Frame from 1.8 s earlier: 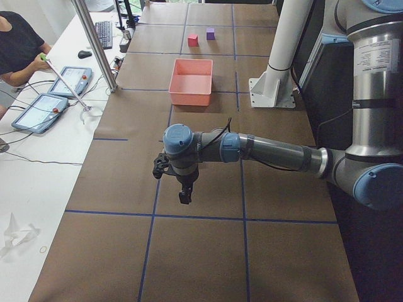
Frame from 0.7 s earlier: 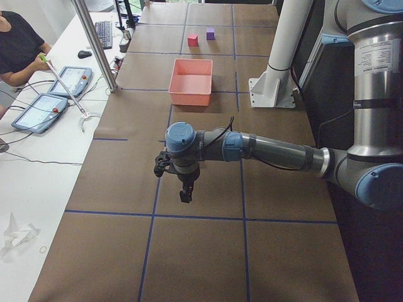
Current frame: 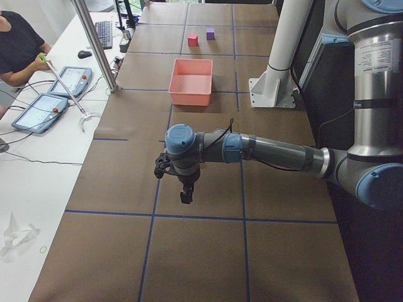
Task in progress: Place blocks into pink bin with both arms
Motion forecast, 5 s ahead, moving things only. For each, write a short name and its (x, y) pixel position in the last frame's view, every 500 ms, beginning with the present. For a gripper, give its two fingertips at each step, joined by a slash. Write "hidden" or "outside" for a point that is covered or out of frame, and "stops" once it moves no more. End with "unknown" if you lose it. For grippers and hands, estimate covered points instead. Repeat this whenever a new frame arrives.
purple block: (210, 34) (210, 34) (210, 34) (210, 34) (210, 34) (209, 35) (204, 36) (199, 38) (196, 59) (197, 80) (194, 77)
robot's left gripper: (190, 200)/(196, 179) (189, 199)/(195, 177) (189, 199)/(195, 177) (189, 199)/(195, 177) (189, 197)/(195, 176) (188, 190)/(194, 169) (187, 173)/(190, 154) (196, 151)/(199, 135) (200, 144)/(203, 129) (201, 145)/(205, 131) (203, 148)/(207, 134)
robot's right gripper: (213, 2)/outside (210, 10)/(209, 6) (208, 22)/(207, 18) (210, 31)/(209, 25) (211, 35)/(210, 29) (210, 37)/(209, 33) (206, 34)/(206, 30) (198, 39)/(199, 37) (193, 62)/(196, 59) (194, 74)/(198, 68) (195, 71)/(199, 64)

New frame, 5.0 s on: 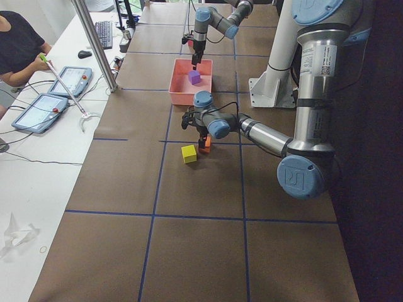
red block: (193, 40) (193, 40) (193, 40) (193, 40) (193, 40) (193, 40) (193, 40) (193, 40) (193, 40) (190, 43) (187, 47)
orange block: (205, 145) (204, 139) (204, 133) (201, 108) (196, 74) (193, 82) (190, 89) (188, 94) (188, 94) hidden hidden
robot's left gripper: (203, 148)/(207, 134) (205, 151)/(208, 138) (205, 145)/(207, 136) (201, 110)/(203, 101) (197, 81)/(198, 71) (197, 82)/(197, 70) (198, 81)/(199, 67) (198, 80)/(199, 66) (198, 78)/(199, 64) (194, 96)/(196, 82) (189, 123)/(193, 110)
robot's right gripper: (195, 71)/(199, 64) (193, 64)/(198, 59) (190, 48)/(194, 42) (187, 34)/(189, 26) (187, 32)/(188, 24) (187, 37)/(188, 30) (187, 37)/(190, 32) (190, 40)/(192, 34) (192, 43)/(195, 37) (192, 42)/(193, 39) (184, 47)/(188, 46)

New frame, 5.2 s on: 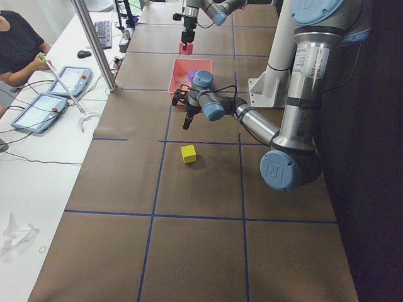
red block: (186, 48) (191, 65) (194, 77) (195, 84) (195, 84) (195, 84) hidden hidden hidden hidden hidden
yellow block: (189, 154) (189, 154) (189, 154) (189, 154) (189, 154) (189, 154) (189, 139) (188, 117) (188, 94) (193, 93) (198, 92)
robot's left gripper: (186, 129)/(190, 116) (179, 136)/(185, 123) (183, 151)/(186, 136) (187, 159)/(186, 144) (189, 159)/(187, 144) (189, 158)/(187, 144) (190, 158)/(188, 145) (191, 148)/(190, 140) (191, 103)/(189, 94) (202, 81)/(201, 73) (204, 83)/(204, 71)
robot's right gripper: (185, 52)/(189, 51) (193, 73)/(197, 71) (194, 71)/(199, 69) (185, 49)/(191, 48) (185, 44)/(191, 42) (185, 44)/(191, 42) (185, 44)/(191, 42) (185, 44)/(191, 42) (184, 41)/(190, 38) stops

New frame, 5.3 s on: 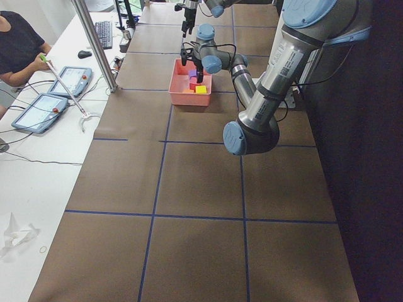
robot's left gripper: (199, 84)/(198, 70) (188, 106)/(192, 93) (178, 148)/(187, 135) (175, 189)/(185, 171) (181, 206)/(189, 185) (182, 208)/(190, 187) stops
robot's right gripper: (185, 38)/(190, 35) (186, 28)/(190, 24) (193, 14)/(194, 9) outside outside outside outside outside outside stops

